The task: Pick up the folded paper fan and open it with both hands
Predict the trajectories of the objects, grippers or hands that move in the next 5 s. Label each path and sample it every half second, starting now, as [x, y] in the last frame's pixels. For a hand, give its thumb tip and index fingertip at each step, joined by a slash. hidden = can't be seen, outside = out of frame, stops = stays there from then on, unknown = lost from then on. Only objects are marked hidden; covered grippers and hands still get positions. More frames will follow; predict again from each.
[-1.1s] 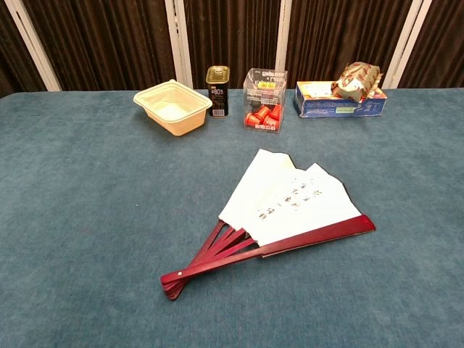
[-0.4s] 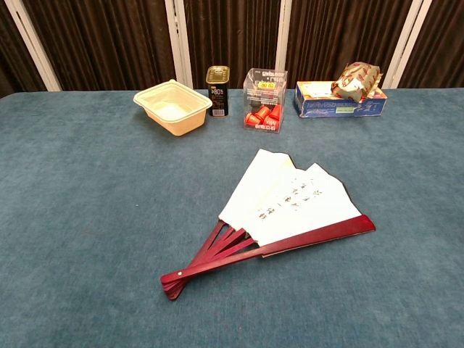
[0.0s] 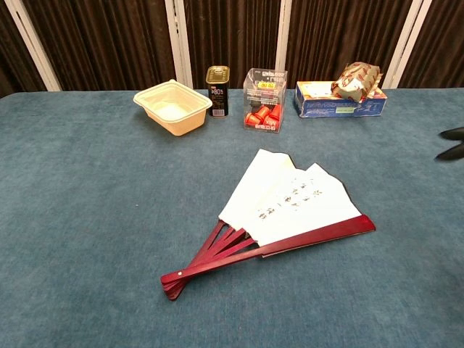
paper fan with dark red ribs: [279, 215] [279, 215] [279, 215] [279, 215] [279, 215] [279, 215] [278, 217] [274, 206] [264, 155] [249, 107] [223, 87]
right robot hand: [463, 236]/[436, 158] [387, 293]/[356, 227] [336, 294]/[317, 243] [300, 284]/[286, 238] [270, 281]/[261, 242] [249, 284]/[242, 251] [237, 276]/[232, 254] [232, 243]/[229, 233] [237, 150]/[236, 140] [245, 55]/[245, 43] [229, 14]/[229, 5]

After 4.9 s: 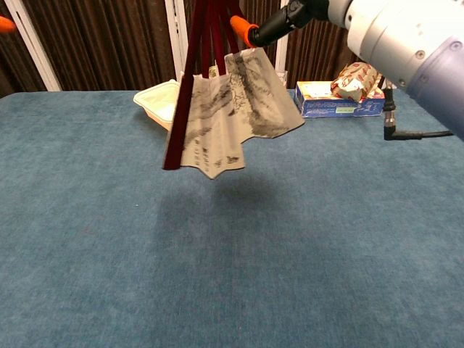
paper fan with dark red ribs: [224, 91] [220, 77] [228, 62] [226, 62] [220, 65] [220, 65] [241, 62] [269, 64] [285, 79] [295, 92] [265, 204]
left robot hand: [0, 98]/[14, 28] [102, 146]/[131, 78] [164, 139]/[174, 83] [183, 126]/[186, 74] [175, 111]/[173, 81] [153, 96]/[151, 71] [114, 66]/[115, 44] [95, 44]/[96, 25] [106, 60]/[108, 41] [108, 77]/[110, 59] [68, 126]/[85, 70]
right robot hand: [233, 20]/[233, 7] [216, 0]/[218, 0] outside outside outside outside [307, 0]/[311, 0] [359, 7]/[365, 4] [379, 23]/[385, 12] [400, 47]/[400, 37] [439, 102]/[409, 46]

